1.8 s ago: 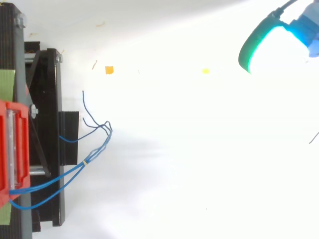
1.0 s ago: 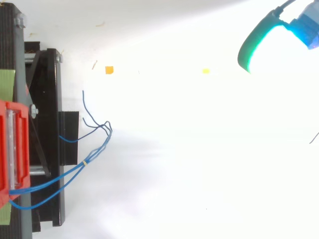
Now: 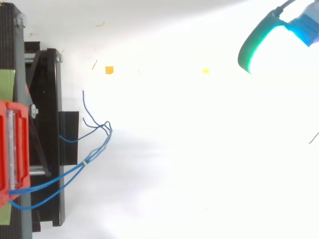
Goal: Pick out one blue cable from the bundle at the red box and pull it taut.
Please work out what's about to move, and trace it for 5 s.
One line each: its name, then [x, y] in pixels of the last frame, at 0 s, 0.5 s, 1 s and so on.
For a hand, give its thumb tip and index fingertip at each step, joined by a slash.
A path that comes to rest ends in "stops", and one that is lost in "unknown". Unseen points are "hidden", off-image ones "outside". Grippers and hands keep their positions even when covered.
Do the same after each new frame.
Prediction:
robot hand: [318, 134]/[259, 77] [318, 134]/[259, 78] [318, 134]/[259, 78] [318, 134]/[259, 78] [318, 135]/[260, 79] [293, 154]/[225, 108] [240, 169]/[172, 129] [204, 161]/[147, 120] [170, 155]/[125, 117] [160, 145]/[115, 102] [138, 162]/[95, 122]

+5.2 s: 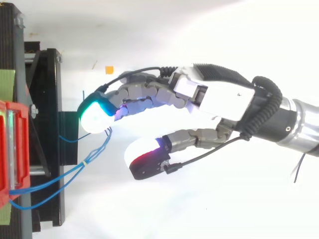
blue cable bundle: [75, 166] [75, 166] [75, 166] [75, 166] [75, 168] [77, 170] [77, 169] [76, 168] [76, 169] [78, 171] [78, 172]
robot hand: [129, 168]/[88, 129] [118, 176]/[75, 139] [106, 187]/[60, 153] [104, 192]/[61, 161] [94, 206]/[47, 179] [96, 205]/[49, 182] [95, 202]/[48, 180] [97, 197]/[52, 180] [101, 191]/[59, 182] [100, 192]/[62, 188] [96, 195]/[65, 193]

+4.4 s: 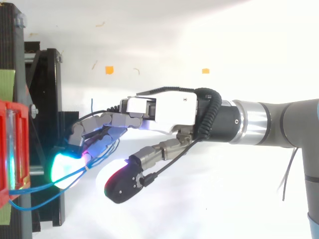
blue cable bundle: [78, 170] [78, 172] [79, 174] [79, 173] [80, 174] [81, 174] [81, 173] [78, 170] [77, 168] [79, 172] [80, 177]
robot hand: [101, 191]/[61, 187] [97, 194]/[64, 192] [92, 197]/[68, 198] [92, 194]/[70, 201] [92, 193]/[71, 204] [93, 202]/[76, 208] [93, 193]/[72, 205] [91, 186]/[70, 195] [87, 174]/[70, 184] [89, 185]/[68, 191] [89, 202]/[66, 203]

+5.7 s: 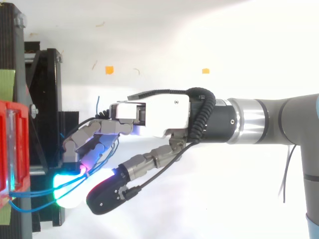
blue cable bundle: [79, 175] [78, 173] [78, 172] [77, 171] [78, 172] [78, 172] [79, 172] [80, 170] [84, 166] [88, 162] [91, 160]
robot hand: [84, 201]/[69, 207] [86, 194]/[69, 201] [88, 187]/[70, 196] [89, 182]/[70, 192] [89, 183]/[71, 191] [89, 186]/[72, 193] [85, 185]/[74, 194] [85, 184]/[75, 192] [86, 181]/[79, 187] [87, 177]/[83, 181] [89, 176]/[86, 178]

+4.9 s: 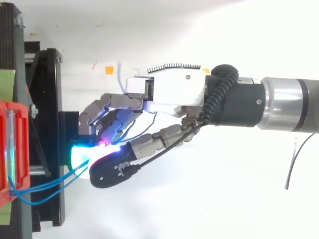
blue cable bundle: [91, 159] [91, 163] [92, 167] [93, 171] [94, 173] [95, 173] [97, 171] [98, 170] [98, 171] [99, 172] [100, 173]
robot hand: [88, 174]/[86, 177] [92, 180]/[88, 179] [96, 187]/[90, 182] [101, 193]/[93, 184] [100, 197]/[94, 187] [98, 198]/[95, 188] [97, 197]/[95, 189] [96, 196]/[95, 189] [97, 197]/[95, 189] [98, 199]/[97, 189] [101, 201]/[99, 189]

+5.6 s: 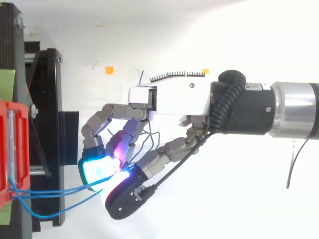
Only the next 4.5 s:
blue cable bundle: [101, 175] [100, 175] [96, 175] [96, 175] [96, 175] [97, 174] [100, 173] [102, 171] [103, 169] [104, 168]
robot hand: [104, 204]/[101, 190] [102, 203]/[99, 190] [96, 196]/[93, 192] [95, 197]/[93, 193] [93, 195]/[93, 194] [92, 195]/[95, 194] [93, 198]/[97, 193] [97, 197]/[100, 188] [101, 195]/[104, 184] [107, 195]/[108, 181]

